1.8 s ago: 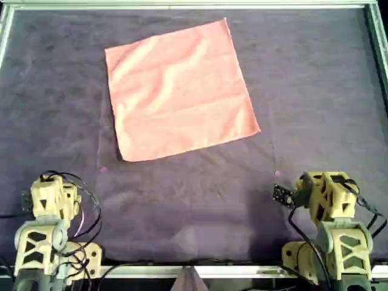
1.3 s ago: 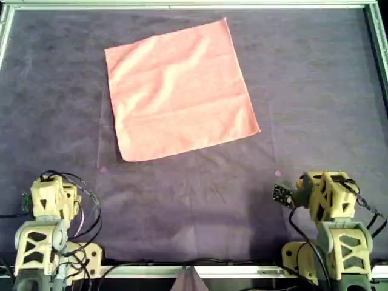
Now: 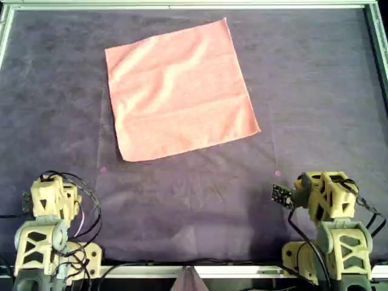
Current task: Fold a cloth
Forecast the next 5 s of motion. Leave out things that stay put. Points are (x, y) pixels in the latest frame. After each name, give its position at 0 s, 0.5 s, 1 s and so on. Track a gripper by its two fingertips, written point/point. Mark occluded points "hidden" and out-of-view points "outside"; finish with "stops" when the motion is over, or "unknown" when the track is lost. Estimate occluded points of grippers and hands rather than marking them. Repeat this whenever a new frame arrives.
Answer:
left gripper: (74, 198)/(72, 196) (83, 183)/(80, 182) (92, 169)/(89, 168) (101, 163)/(98, 159) (109, 162)/(109, 155) (118, 161)/(119, 151) (124, 160)/(127, 150) (129, 160)/(132, 150) (133, 161)/(138, 151) (133, 161)/(138, 151) (134, 162)/(138, 156)
right gripper: (298, 183)/(300, 181) (305, 163)/(308, 160) (311, 144)/(316, 139) (303, 140)/(308, 133) (284, 146)/(289, 138) (266, 152)/(270, 142) (257, 151)/(260, 141) (254, 145)/(257, 135) (251, 139)/(255, 129) (248, 128)/(250, 118) (247, 126)/(249, 116)

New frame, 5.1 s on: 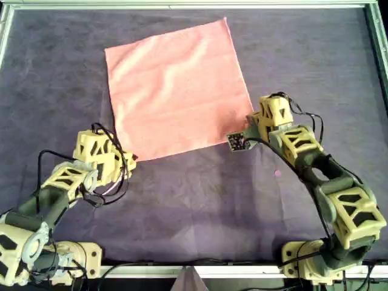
pink cloth: (179, 92) (179, 92) (179, 92) (183, 96) (190, 104) (191, 104) (190, 95) (190, 85) (189, 80) stops
left gripper: (134, 162)/(138, 157) (136, 159)/(139, 154) (137, 157)/(139, 154) (137, 158)/(139, 156) (137, 162)/(138, 161) (134, 159)/(136, 158) (145, 132)/(146, 130) (140, 96)/(141, 93) (140, 84)/(141, 82) (139, 76)/(139, 74) (137, 70)/(137, 68)
right gripper: (247, 126)/(249, 116) (247, 125)/(249, 119) (244, 125)/(245, 121) (245, 135)/(246, 132) (250, 152)/(252, 149) (251, 143)/(253, 141) (249, 120)/(250, 117) (242, 93)/(243, 91) (243, 70)/(245, 68) (244, 60)/(247, 58) (245, 56)/(249, 53)

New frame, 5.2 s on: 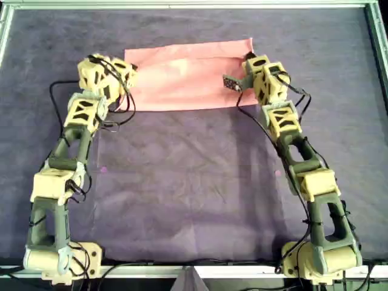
left gripper: (137, 69)/(137, 66) (135, 65)/(137, 61) (132, 56)/(135, 50) (126, 56)/(127, 49) (120, 56)/(120, 49) (92, 97)/(89, 89) (71, 133)/(67, 125) (82, 150)/(81, 143) (92, 162)/(92, 156) (96, 161)/(97, 154) (109, 148)/(110, 139)
right gripper: (246, 55)/(250, 52) (247, 54)/(251, 50) (266, 38)/(271, 32) (266, 38)/(271, 32) (266, 38)/(271, 31) outside outside (342, 162)/(350, 153) (294, 150)/(296, 141) (281, 155)/(284, 146) (270, 143)/(273, 134)

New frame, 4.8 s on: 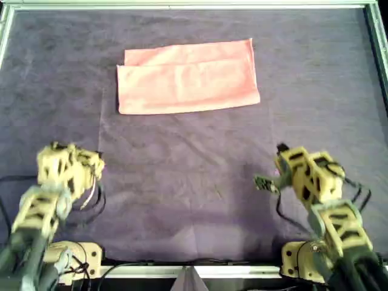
pink cloth: (189, 78) (189, 78) (189, 78) (189, 78) (189, 78) (189, 78) (189, 78) (190, 82) (191, 87) (193, 94) (196, 109)
left gripper: (101, 161)/(102, 153) (121, 128)/(120, 119) (124, 117)/(125, 108) (124, 118)/(125, 110) (126, 113)/(129, 104) (128, 109)/(130, 101) (128, 108)/(129, 105) (128, 113)/(130, 111) (129, 120)/(130, 118) (130, 129)/(131, 126) (131, 144)/(132, 142)
right gripper: (278, 152)/(281, 144) (258, 129)/(261, 119) (249, 125)/(253, 114) (245, 113)/(249, 103) (242, 107)/(246, 96) (240, 102)/(243, 93) (241, 100)/(242, 97) (242, 104)/(243, 101) (244, 108)/(245, 106) (246, 115)/(247, 113) (251, 130)/(252, 127)

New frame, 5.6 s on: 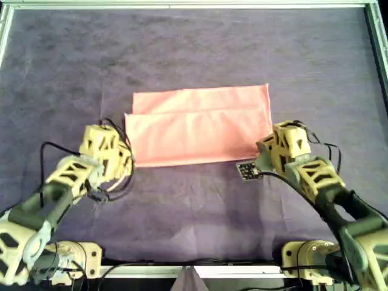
pink cloth: (199, 127) (202, 130) (201, 132) (201, 132) (201, 132) (201, 132) (201, 132) (201, 132) (193, 131) (174, 129) (158, 133)
left gripper: (132, 162)/(133, 161) (136, 168)/(138, 165) (130, 179)/(133, 171) (113, 166)/(114, 159) (96, 154)/(94, 146) stops
right gripper: (257, 147)/(258, 145) (261, 149)/(262, 145) (266, 172)/(269, 161) (269, 172)/(272, 162) (273, 172)/(276, 163) (267, 170)/(270, 159) (262, 160)/(264, 151) (259, 153)/(261, 150) (235, 131)/(236, 129) (175, 132)/(177, 130) (131, 154)/(132, 152)

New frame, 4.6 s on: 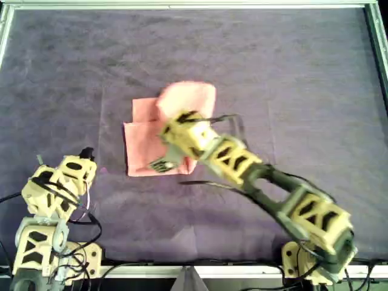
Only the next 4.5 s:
pink cloth: (170, 129) (155, 134) (150, 136) stops
left gripper: (93, 156)/(92, 148) (93, 156)/(92, 148) (93, 156)/(92, 148) (93, 156)/(92, 148) (93, 156)/(92, 148) (93, 156)/(92, 148) (93, 156)/(92, 148) (93, 156)/(92, 149) (92, 155)/(90, 151) (87, 155)/(85, 153)
right gripper: (162, 134)/(163, 132) (123, 159)/(124, 157) (121, 166)/(119, 155) (141, 159)/(142, 148) (194, 128)/(194, 117) (238, 155)/(235, 145) (269, 152)/(269, 143) (300, 149)/(303, 142) (319, 144)/(323, 141) (323, 133)/(327, 132)

